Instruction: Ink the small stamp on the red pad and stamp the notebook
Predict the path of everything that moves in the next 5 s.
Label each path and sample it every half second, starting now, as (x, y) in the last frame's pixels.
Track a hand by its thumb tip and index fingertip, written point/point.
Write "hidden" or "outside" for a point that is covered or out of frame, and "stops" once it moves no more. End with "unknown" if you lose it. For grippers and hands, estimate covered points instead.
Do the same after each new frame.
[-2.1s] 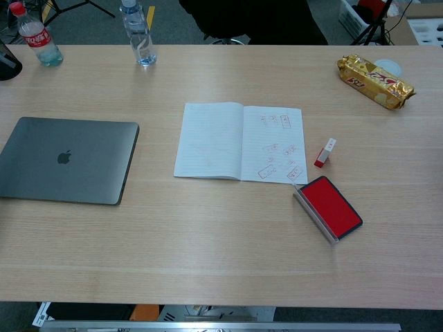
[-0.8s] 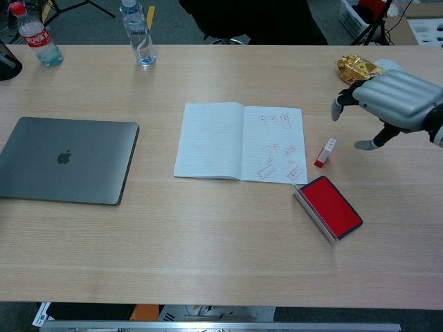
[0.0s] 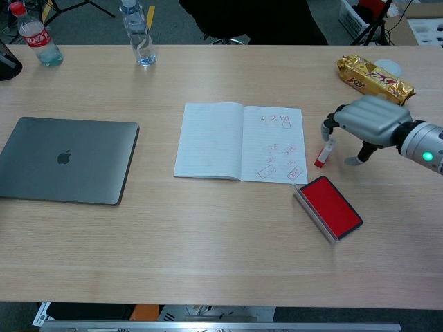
small white and red stamp: (325, 154) (328, 156) (329, 156) (329, 156) (329, 156) (329, 156) (332, 161) (338, 176) (332, 187) (330, 190) (331, 191)
grey robot hand: (347, 161)/(326, 139) (352, 166)/(334, 145) (346, 159)/(330, 140) (341, 156)/(332, 144) (338, 155)/(332, 146) (336, 153)/(332, 146) (340, 158)/(336, 151) (346, 174)/(340, 166) (339, 186)/(333, 179) (337, 188)/(331, 182) (338, 190)/(331, 184)

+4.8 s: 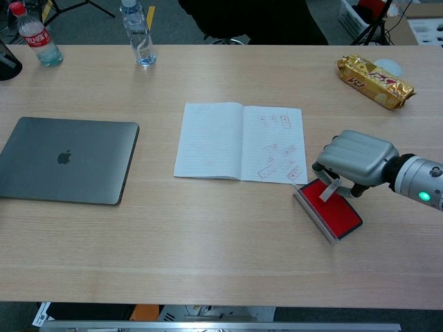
small white and red stamp: (330, 191) (332, 192) (336, 173) (316, 144) (301, 126) (296, 127) (293, 130) (293, 131) (293, 131) (291, 130) (284, 125)
grey robot hand: (337, 190)/(330, 184) (338, 191)/(332, 185) (343, 172)/(337, 165) (324, 140)/(318, 133) (309, 121)/(303, 115) (302, 123)/(296, 116) (300, 125)/(293, 120) (300, 126)/(294, 120) (299, 127)/(293, 121) (297, 126)/(291, 120) (290, 121)/(284, 114)

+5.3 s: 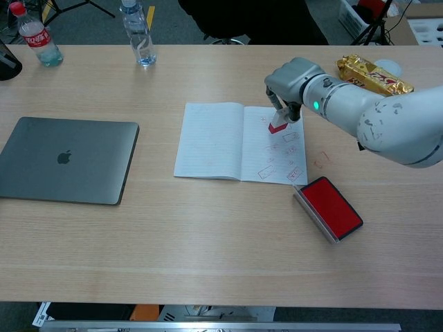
small white and red stamp: (279, 122) (273, 128) (271, 130) (271, 131) (271, 131) (269, 132) (267, 118) (253, 135) (254, 139) stops
grey robot hand: (286, 118)/(280, 110) (279, 125)/(273, 118) (278, 126)/(272, 120) (278, 127)/(272, 121) (278, 127)/(271, 122) (276, 128)/(270, 122) (274, 114)/(268, 106) (260, 131)/(253, 124) (261, 134)/(254, 129) (259, 136)/(253, 131) (259, 137)/(252, 132)

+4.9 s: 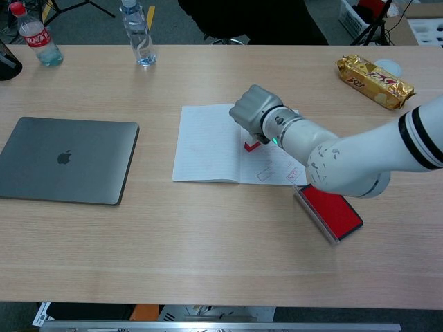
small white and red stamp: (252, 141) (251, 142) (258, 135) (307, 111) (326, 135) (332, 147) stops
grey robot hand: (259, 137)/(252, 131) (258, 138)/(251, 133) (265, 130)/(258, 125) (315, 109)/(308, 100) (335, 132)/(328, 125) (339, 145)/(333, 137) (339, 145)/(332, 139) (337, 146)/(331, 140) (338, 145)/(328, 137) (342, 142)/(327, 128) (389, 110)/(380, 95)

